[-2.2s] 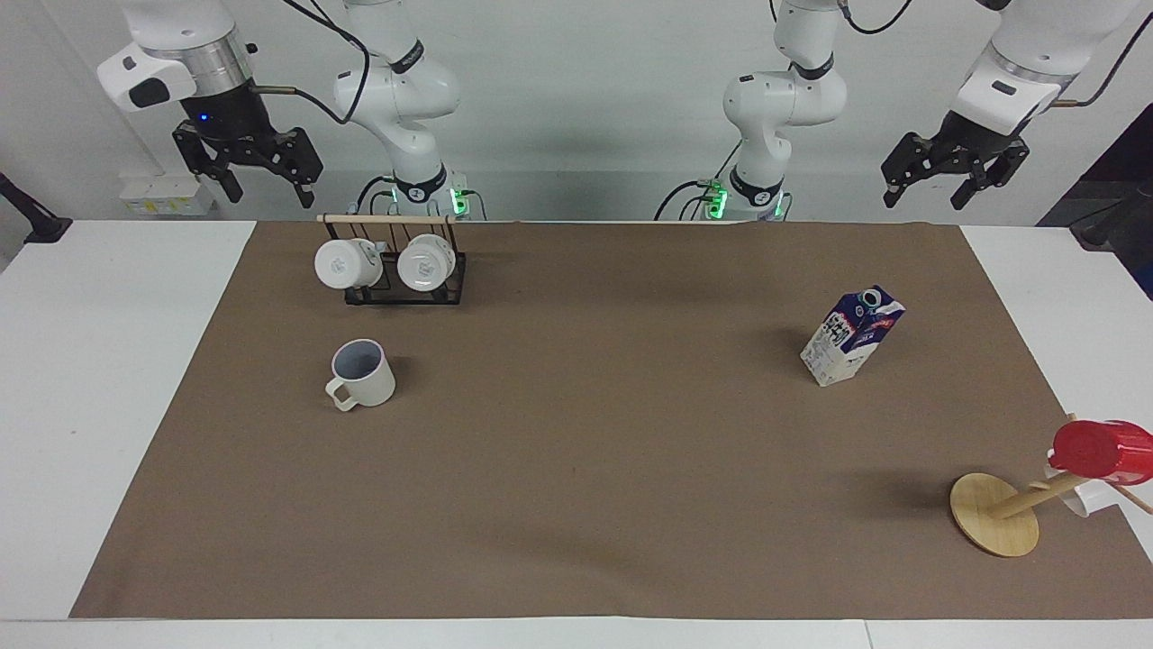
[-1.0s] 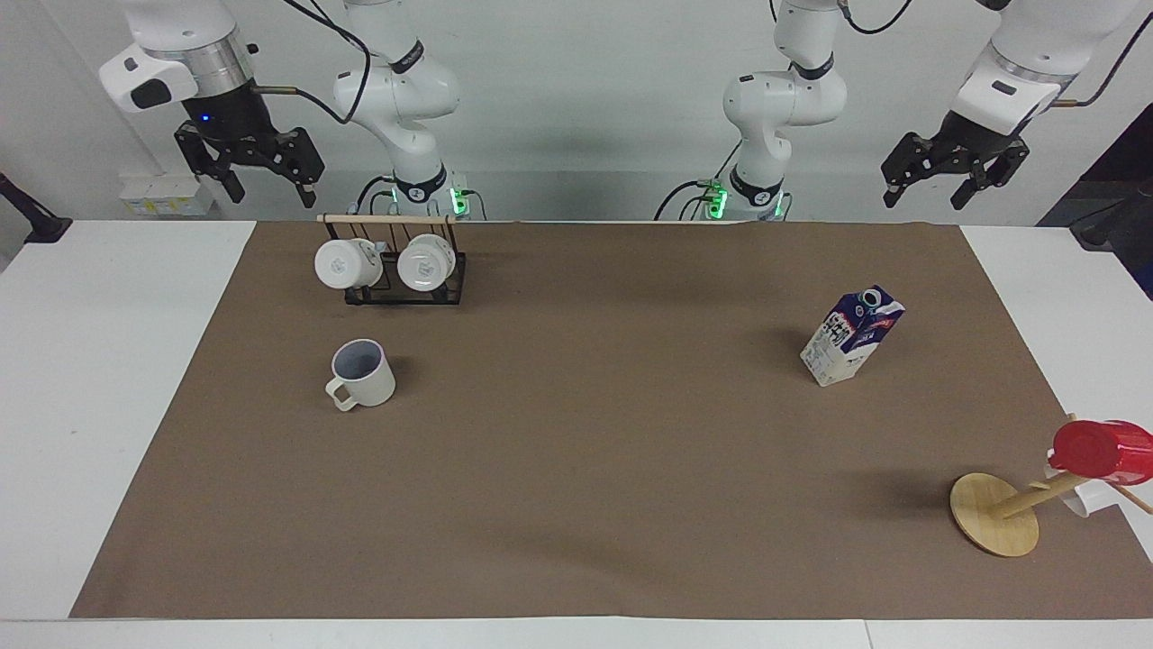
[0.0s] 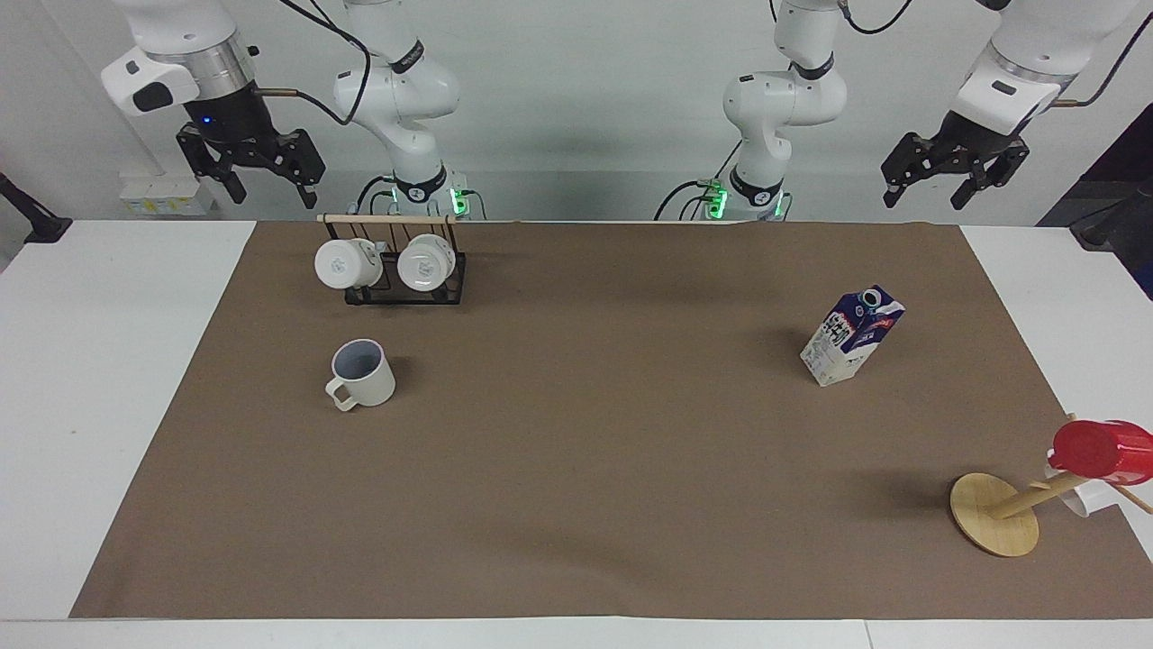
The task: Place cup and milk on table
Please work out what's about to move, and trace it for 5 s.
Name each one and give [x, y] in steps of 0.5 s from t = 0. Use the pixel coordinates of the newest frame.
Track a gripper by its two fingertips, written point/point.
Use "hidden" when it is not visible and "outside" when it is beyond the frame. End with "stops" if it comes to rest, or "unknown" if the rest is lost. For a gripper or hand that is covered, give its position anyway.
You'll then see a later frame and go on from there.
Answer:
robot's right gripper: [242, 199]/[308, 204] [242, 198]/[308, 203] [242, 198]/[309, 203] [243, 198]/[309, 203] [243, 198]/[309, 203] [244, 199]/[310, 203] [245, 198]/[311, 203] [255, 214]/[319, 218] [280, 258]/[340, 262] [321, 314]/[375, 320] [345, 359]/[398, 363]

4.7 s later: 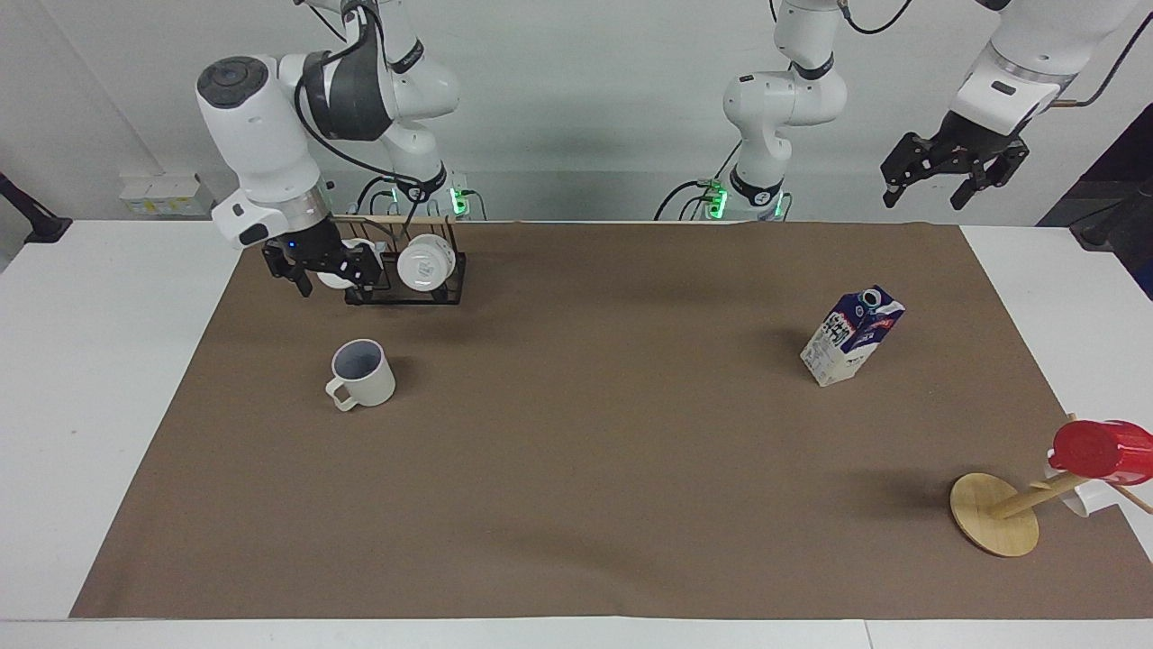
white mug with dark interior: [362, 373] [362, 373] [362, 373] [362, 373] [358, 404] [339, 377] [432, 353] [508, 335] [554, 335] [576, 343] [584, 347]
robot's left gripper: [892, 203]/[955, 204] [892, 203]/[955, 204] [892, 203]/[955, 204] [892, 203]/[955, 204] [892, 203]/[955, 204] [896, 203]/[958, 204] [903, 203]/[965, 203] [903, 203]/[965, 203] [880, 242]/[938, 242] [848, 306]/[899, 304] [844, 314]/[894, 310]
robot's right gripper: [333, 338]/[387, 342] [349, 370]/[401, 373] [356, 378]/[404, 381] [373, 385]/[388, 386] [377, 400]/[379, 400] [360, 372]/[363, 372] [468, 344]/[470, 345] [529, 339]/[531, 340] [576, 339]/[578, 340] [597, 348]/[599, 349] [604, 354]/[606, 355]

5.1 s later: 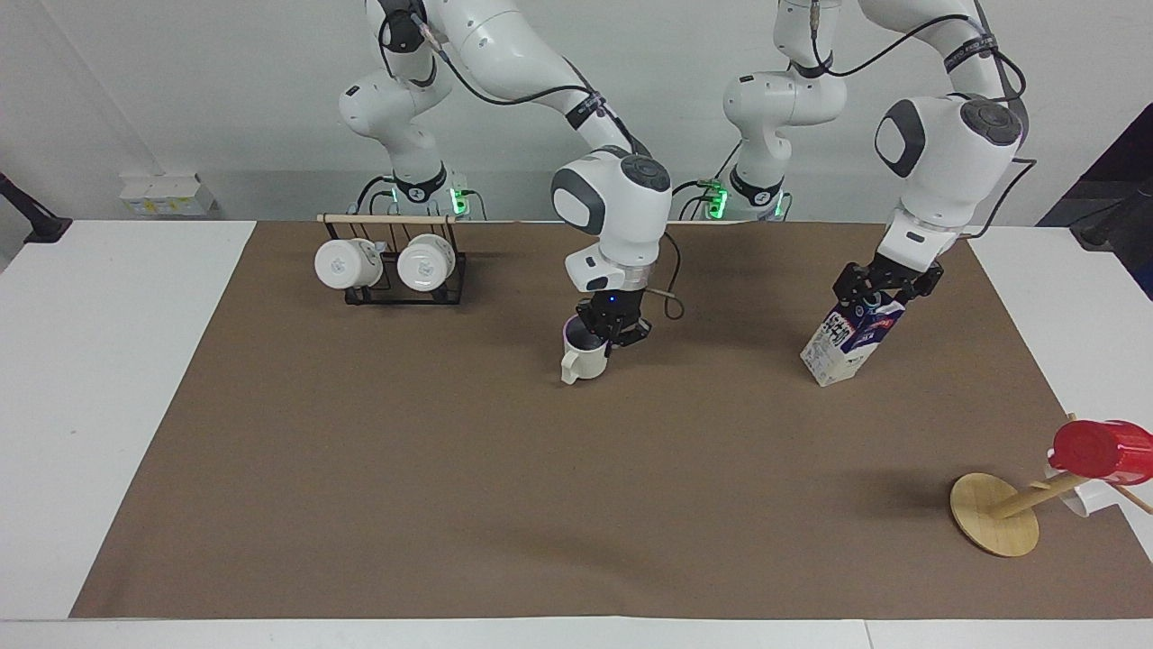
blue and white milk carton: [852, 335] [852, 335] [855, 336] [860, 338] [836, 329] [722, 314] [683, 323] [679, 328] stops
robot's left gripper: [845, 314]/[893, 311] [851, 318]/[881, 315] [855, 319]/[877, 316] [862, 319]/[883, 316] [848, 310]/[869, 307] [740, 297]/[762, 295] [681, 301]/[702, 299] [675, 313]/[696, 311] [663, 308]/[712, 304] [698, 277]/[751, 275] [795, 251]/[851, 253]
robot's right gripper: [604, 355]/[606, 356] [605, 359]/[607, 360] [597, 357]/[613, 364] [588, 344]/[635, 362] [554, 312]/[607, 326] [464, 296]/[523, 305] [362, 282]/[425, 288] [287, 275]/[351, 281] [232, 243]/[297, 250] [229, 219]/[293, 224] [237, 219]/[302, 224]

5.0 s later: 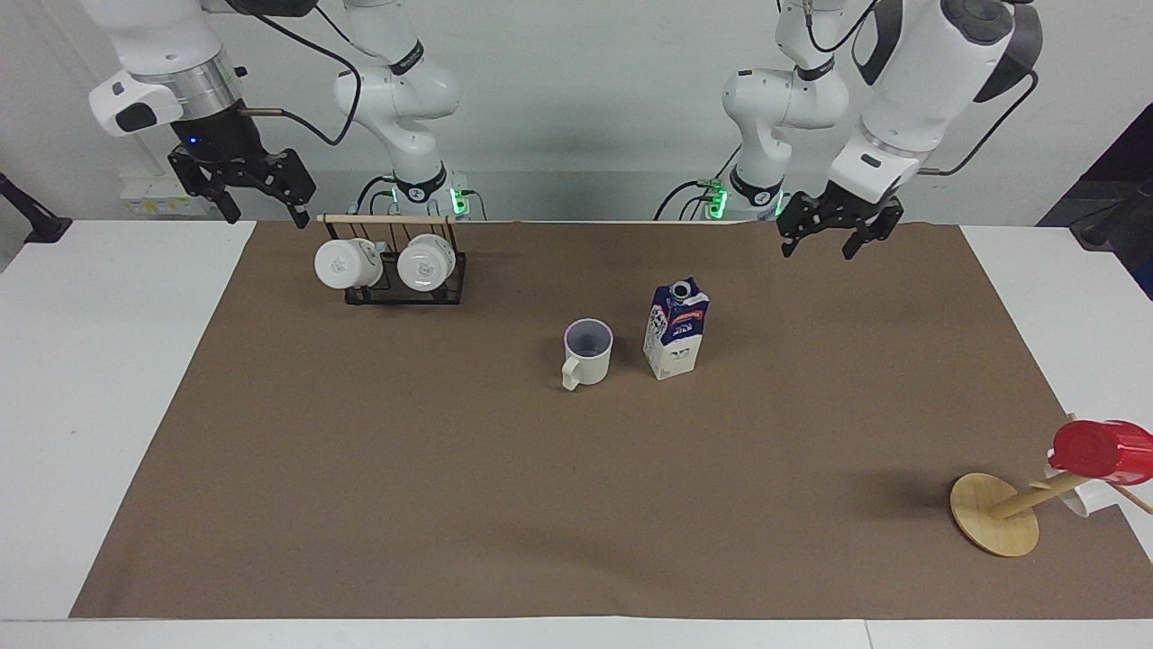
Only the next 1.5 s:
robot's left gripper: [795, 251]/[851, 253] [857, 225]/[916, 227] [863, 219]/[923, 220] [867, 218]/[927, 218]

